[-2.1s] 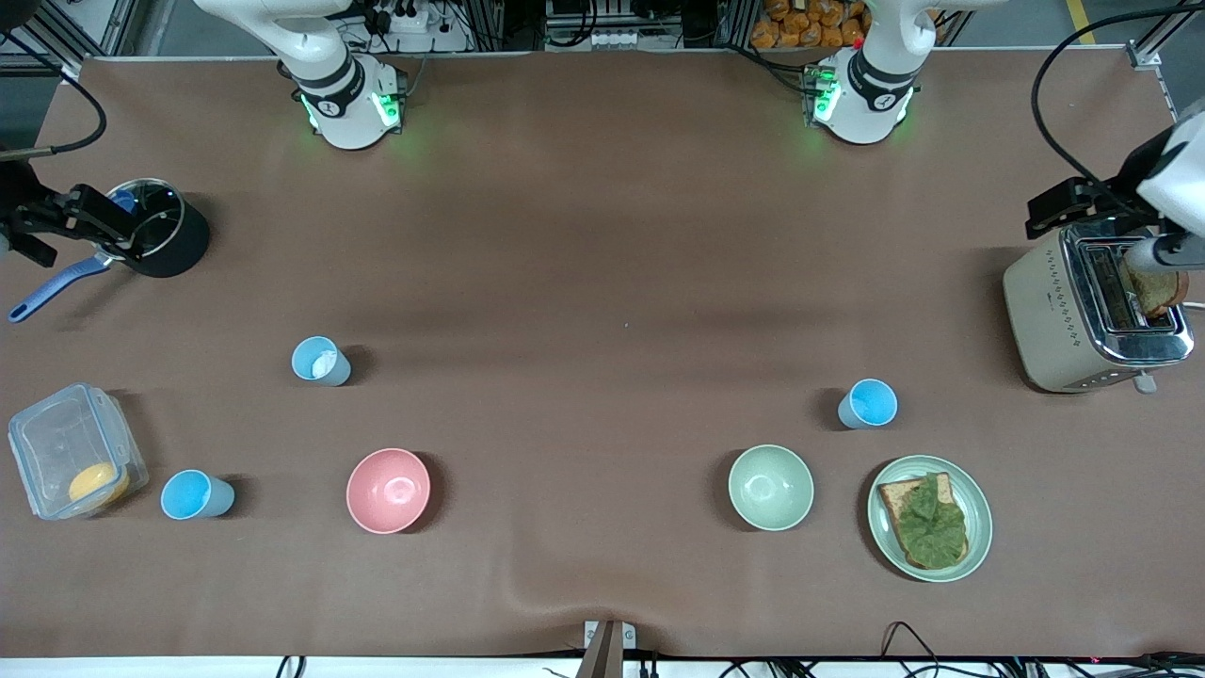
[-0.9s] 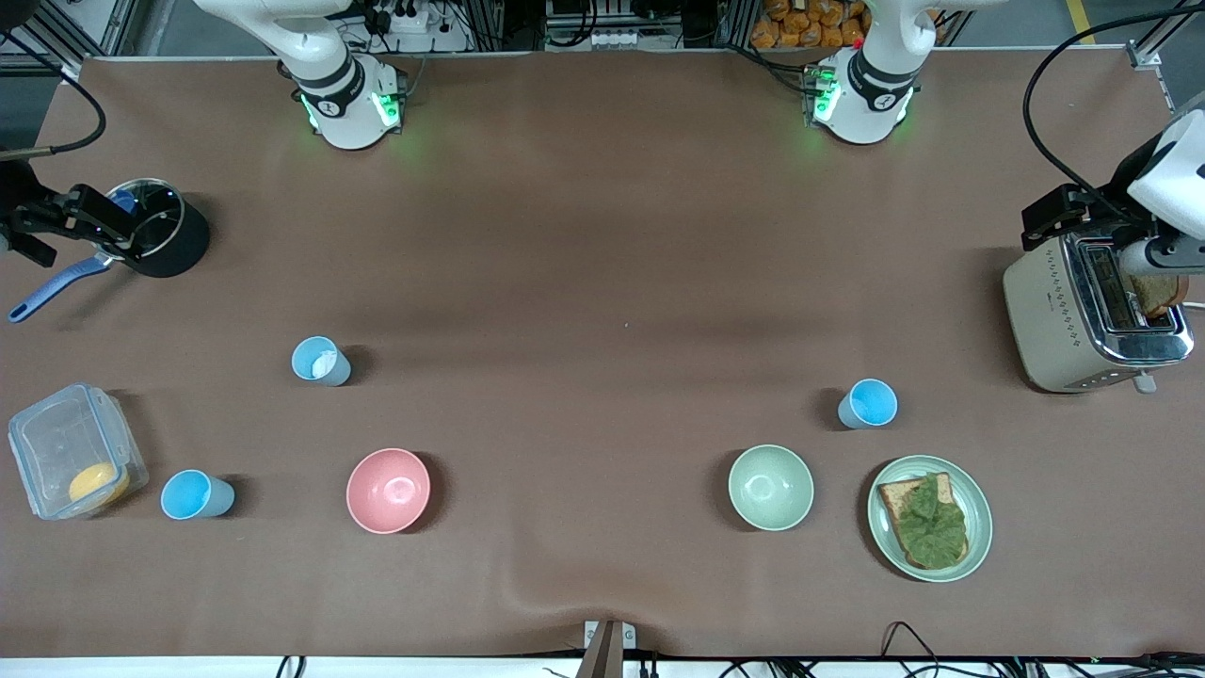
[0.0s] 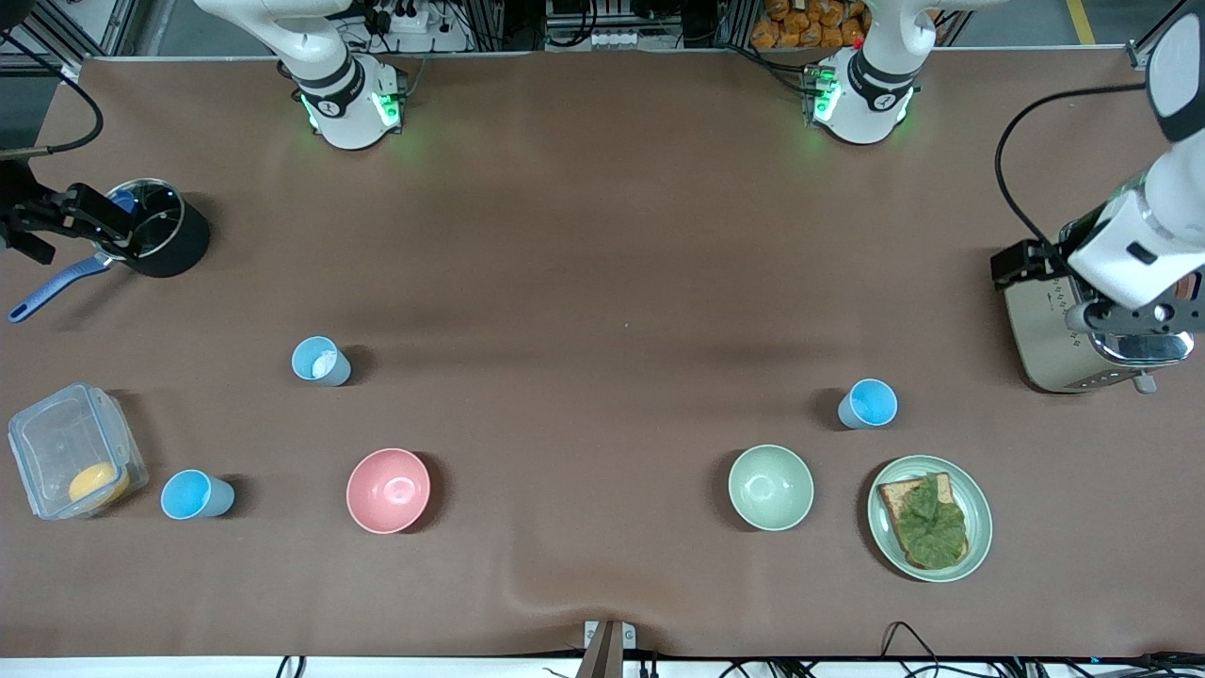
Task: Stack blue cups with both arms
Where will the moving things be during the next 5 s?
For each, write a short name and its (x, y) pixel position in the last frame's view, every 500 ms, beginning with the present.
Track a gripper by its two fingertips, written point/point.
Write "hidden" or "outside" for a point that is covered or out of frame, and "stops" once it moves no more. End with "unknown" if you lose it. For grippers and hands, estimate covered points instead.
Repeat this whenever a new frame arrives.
pale blue cup: (320, 362) (320, 362) (320, 362) (320, 362) (320, 362) (320, 362) (320, 362) (318, 360) (312, 357) (344, 346) (443, 342)
robot's left gripper: (999, 287)/(1078, 286) (992, 336)/(1069, 335) (992, 360)/(1068, 360) (975, 404)/(1048, 406) (975, 444)/(1045, 445) (961, 484)/(1024, 478) (986, 463)/(1050, 453) (1026, 434)/(1088, 417) (1055, 373)/(1120, 349) (967, 402)/(1026, 386) (904, 411)/(958, 400)
robot's right gripper: (55, 257)/(135, 254) (59, 253)/(139, 251) (63, 254)/(142, 251) (103, 268)/(175, 265) (181, 336)/(244, 331) (232, 378)/(286, 367) (269, 366)/(314, 356) (295, 365)/(303, 363) (290, 364)/(291, 364) (322, 351)/(324, 350) (437, 323)/(439, 323)

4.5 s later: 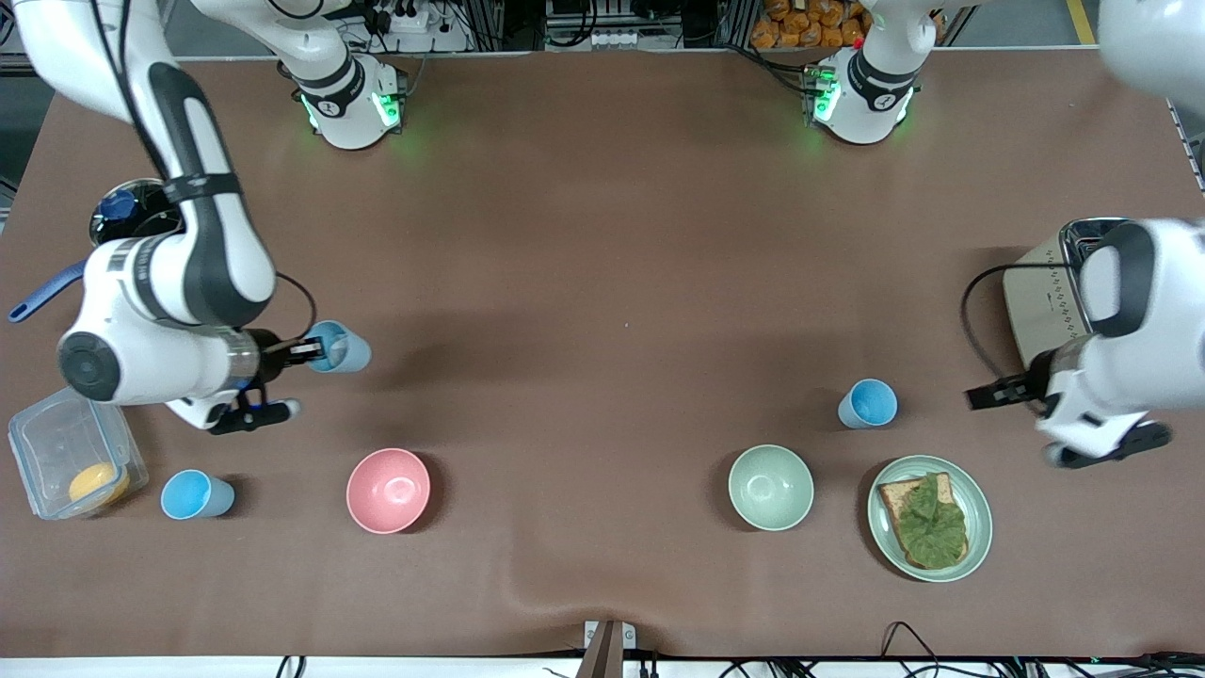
pale blue cup: (337, 347) (436, 343) (534, 339) (582, 337) stops
bright blue cup: (868, 403) (868, 403) (868, 403) (868, 403) (868, 403) (885, 417) (929, 425) (980, 422) (1013, 406) (971, 387) (877, 379)
robot's left gripper: (976, 398)/(1035, 380) (907, 412)/(961, 400) (889, 400)/(941, 390) (869, 398)/(919, 389) (876, 408)/(892, 405) (899, 417)/(901, 417) (928, 421)/(930, 421) (991, 431)/(993, 430) (1037, 399)/(1039, 397) (987, 383)/(990, 382) (895, 377)/(897, 376)
robot's right gripper: (317, 352)/(319, 351) (429, 323)/(431, 323) (544, 329)/(546, 329) (564, 334)/(566, 334) (566, 326)/(587, 332) (543, 339)/(590, 353) (497, 326)/(552, 341) (399, 368)/(461, 370) (266, 369)/(331, 359) (186, 334)/(257, 319) (90, 284)/(164, 275)

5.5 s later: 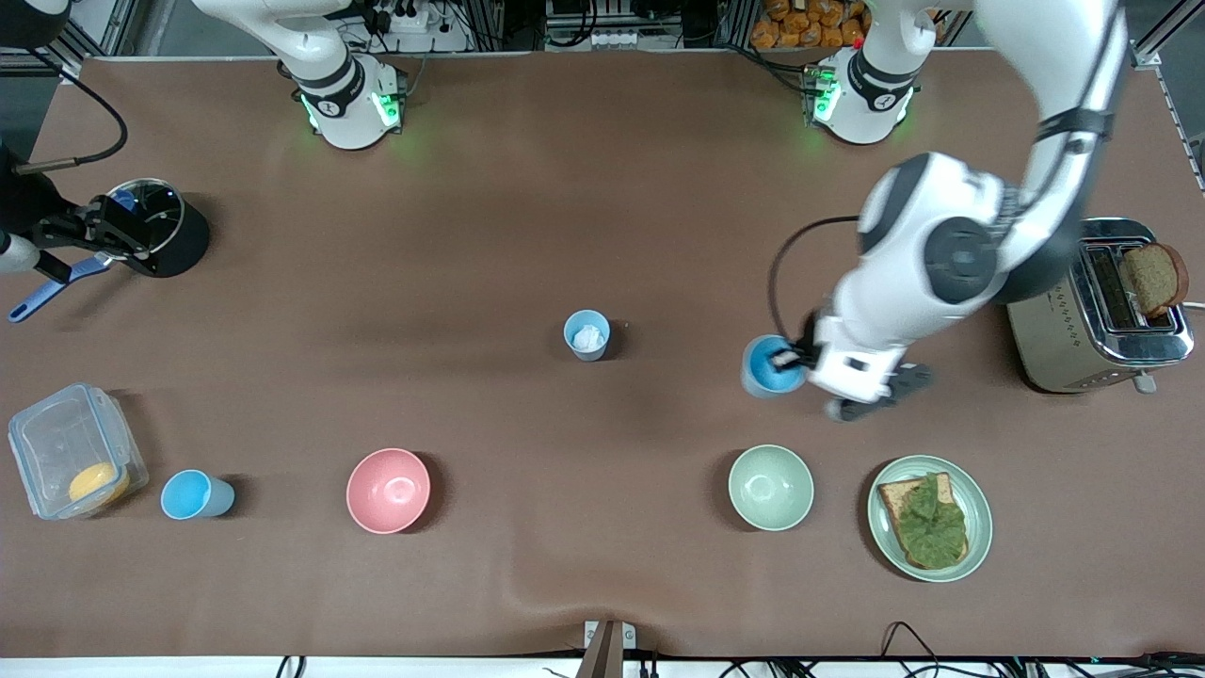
bright blue cup: (772, 365) (655, 341) (613, 328) (591, 322) stops
robot's left gripper: (790, 364)/(792, 363) (672, 338)/(674, 337) (632, 327)/(634, 326) (609, 321)/(612, 320) (603, 320)/(605, 319) (585, 324)/(608, 320) (677, 363)/(735, 344) (885, 344)/(953, 322) (1053, 222)/(1138, 206) (1060, 189)/(1147, 185) (1034, 210)/(1116, 209)
robot's right gripper: (71, 276)/(152, 268) (50, 274)/(132, 268) (44, 273)/(125, 268) (41, 272)/(122, 268) (45, 267)/(126, 263) (47, 262)/(128, 257) stops

